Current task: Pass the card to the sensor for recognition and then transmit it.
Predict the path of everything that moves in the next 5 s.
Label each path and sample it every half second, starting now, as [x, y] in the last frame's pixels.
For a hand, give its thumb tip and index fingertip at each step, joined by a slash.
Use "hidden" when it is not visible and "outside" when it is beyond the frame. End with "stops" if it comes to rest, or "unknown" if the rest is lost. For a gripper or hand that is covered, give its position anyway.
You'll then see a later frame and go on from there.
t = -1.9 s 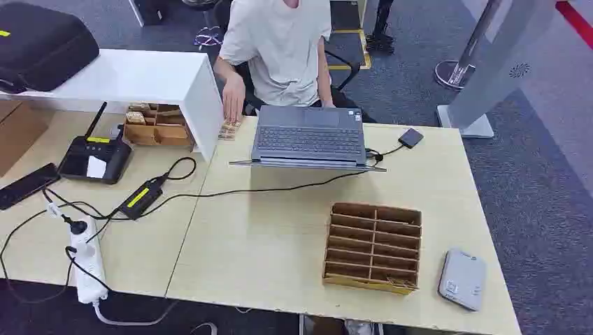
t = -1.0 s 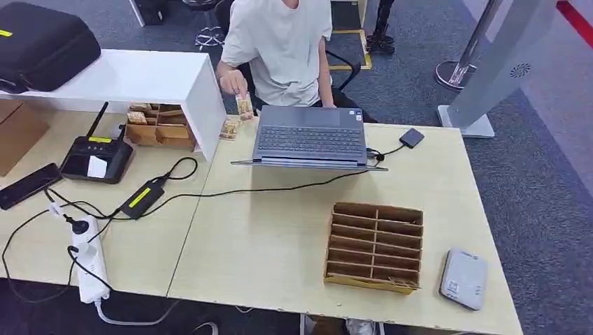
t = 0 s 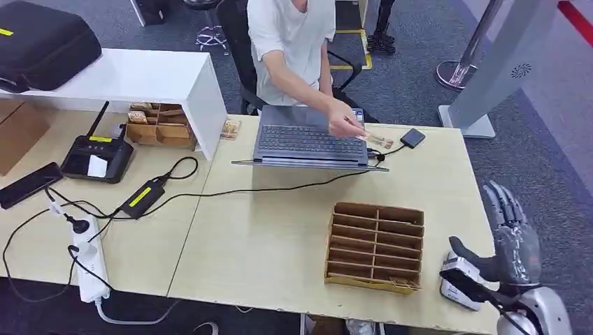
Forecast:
small yellow printed card: [376, 140] [390, 167] [371, 186] [340, 197] [347, 199] [359, 198] [371, 197] [391, 197] [446, 202] [478, 213] [494, 233]
human hand on the left: [362, 130]/[364, 136] [378, 153]/[378, 157] [363, 166]/[360, 173] [337, 175]/[329, 183] [338, 167]/[331, 176] [333, 111]/[330, 116] [328, 56]/[328, 56] [323, 14]/[327, 10] [323, 24]/[328, 21] [325, 26]/[330, 22] [323, 21]/[328, 17]
right robot hand: [452, 239]/[485, 186] [427, 242]/[453, 191] [367, 218]/[384, 162] [348, 215]/[362, 155] [355, 216]/[352, 177] [365, 209]/[363, 181] [375, 203]/[374, 185] [394, 198]/[393, 190] [448, 204]/[447, 195] [479, 215]/[478, 207] [493, 236]/[492, 228]

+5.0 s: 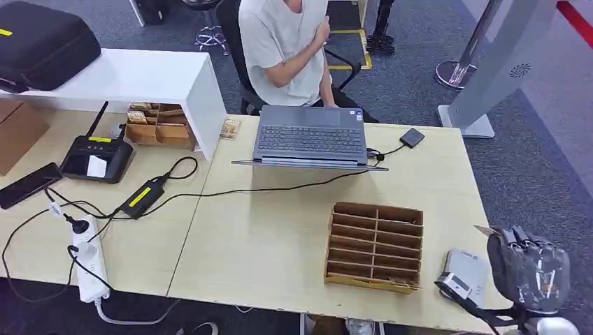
small yellow printed card: [494, 233] [505, 245] [500, 263] [498, 268] [495, 273] [492, 279] [491, 267] [487, 203] hidden hidden hidden
human hand on the left: [323, 21]/[328, 17] [321, 25]/[325, 21] [325, 9]/[329, 4] [325, 14]/[329, 9] [324, 19]/[328, 14] [323, 23]/[328, 19] [323, 26]/[328, 23] [347, 55]/[352, 56] [377, 92]/[380, 104] [355, 97]/[357, 114] [303, 87]/[307, 102]
right robot hand: [493, 236]/[492, 228] [504, 247]/[506, 241] [499, 265]/[501, 257] [496, 271]/[498, 263] [492, 276]/[494, 268] [488, 282]/[491, 273] [490, 270]/[493, 262] [487, 205]/[494, 198] [440, 149]/[442, 138] [401, 141]/[395, 121] [385, 147]/[373, 117]

